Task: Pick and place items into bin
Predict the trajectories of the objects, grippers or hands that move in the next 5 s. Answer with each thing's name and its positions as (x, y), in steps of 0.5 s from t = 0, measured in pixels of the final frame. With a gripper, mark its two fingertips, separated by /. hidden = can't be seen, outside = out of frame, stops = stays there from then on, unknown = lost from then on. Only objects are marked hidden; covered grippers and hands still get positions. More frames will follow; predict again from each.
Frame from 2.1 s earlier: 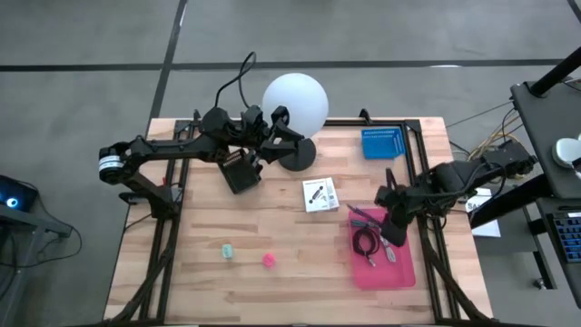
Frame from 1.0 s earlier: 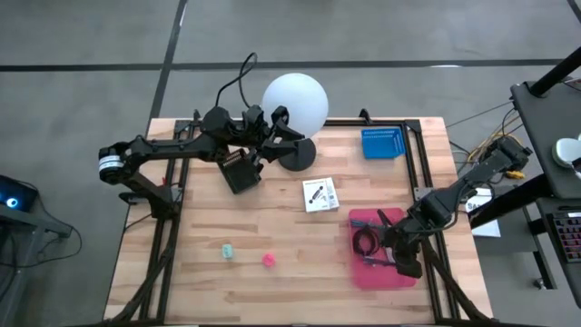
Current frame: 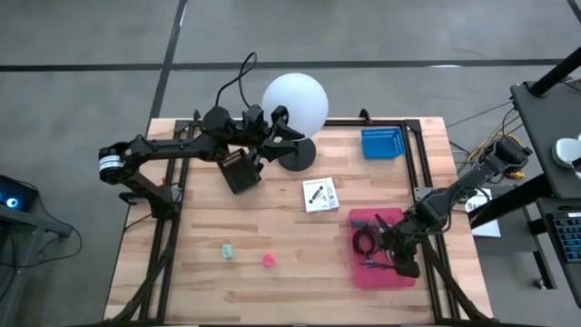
robot's left gripper: (296, 134)/(290, 144) (296, 134)/(290, 144) (296, 133)/(291, 144) (296, 133)/(291, 144) (296, 133)/(291, 144) (299, 135)/(293, 145) (296, 146)/(288, 154) (296, 146)/(288, 150) (283, 166)/(279, 169) (256, 184)/(258, 185) (242, 213)/(250, 214)
robot's right gripper: (398, 271)/(398, 270) (397, 271)/(397, 271) (397, 275)/(396, 267) (385, 272)/(386, 265) (348, 228)/(348, 219) (346, 230)/(343, 220) (338, 205)/(335, 197) (336, 202)/(334, 191) (335, 205)/(333, 194) (333, 196)/(334, 183) (333, 180)/(336, 169)

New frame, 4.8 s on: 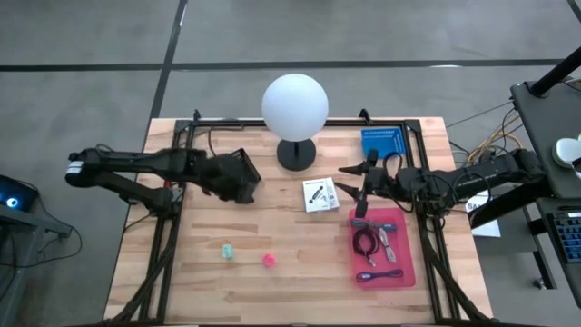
robot's left gripper: (248, 198)/(254, 200) (234, 230)/(243, 231) (224, 248)/(234, 250) (224, 253)/(233, 255) (225, 253)/(234, 255) (228, 255)/(237, 257) (231, 258)/(239, 261) (239, 257)/(244, 260) (255, 228)/(259, 229) (261, 188)/(265, 190) (246, 175)/(251, 176)

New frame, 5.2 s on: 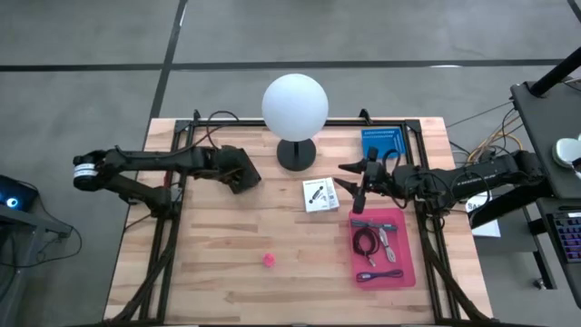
robot's left gripper: (242, 174)/(246, 175) (243, 183)/(248, 184) (242, 182)/(248, 184) (241, 182)/(249, 183) (244, 181)/(252, 183) (275, 175)/(281, 178) (301, 184)/(300, 188) (296, 200)/(298, 205) (295, 213)/(298, 220) (283, 250)/(289, 258) (264, 258)/(271, 265)

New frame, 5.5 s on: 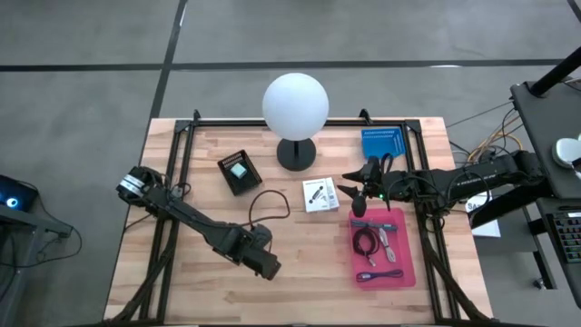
robot's left gripper: (262, 260)/(269, 266) (263, 261)/(274, 270) (265, 259)/(276, 268) (268, 262)/(279, 271) (268, 262)/(278, 270) (271, 264)/(277, 269) (282, 228)/(287, 232) (268, 176)/(273, 179) (250, 176)/(256, 177) (241, 174)/(248, 174) (243, 179)/(250, 181)

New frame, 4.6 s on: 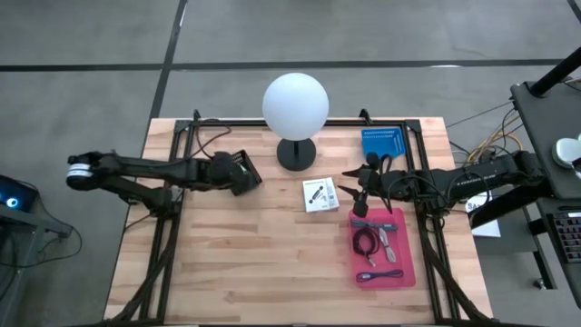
robot's left gripper: (240, 175)/(247, 175) (244, 181)/(250, 183) (242, 183)/(251, 185) (244, 179)/(256, 182) (282, 160)/(286, 170) (266, 157)/(264, 166) (236, 159)/(236, 160) (219, 165)/(219, 167) (208, 166)/(207, 168) (207, 167)/(207, 168) (214, 171)/(214, 173)
robot's right gripper: (338, 185)/(341, 175) (338, 185)/(341, 175) (338, 186)/(341, 175) (338, 186)/(341, 175) (338, 185)/(341, 175) (338, 185)/(341, 175) (334, 181)/(337, 170) (321, 180)/(324, 169) (307, 192)/(311, 181) (301, 208)/(306, 190) (306, 221)/(307, 201)

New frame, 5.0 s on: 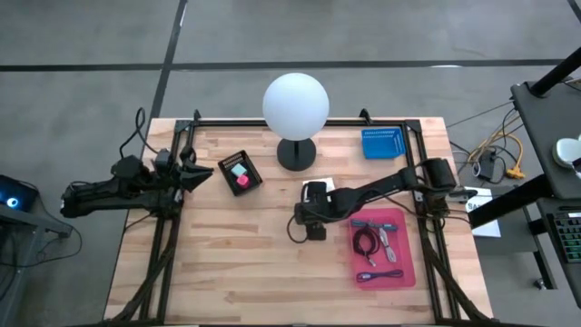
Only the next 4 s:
robot's right gripper: (306, 221)/(307, 201) (309, 217)/(309, 199) (309, 210)/(310, 192) (309, 210)/(309, 194) (309, 204)/(309, 198) (305, 202)/(305, 197) (299, 198)/(299, 196) (313, 191)/(313, 189) (334, 178)/(334, 177)

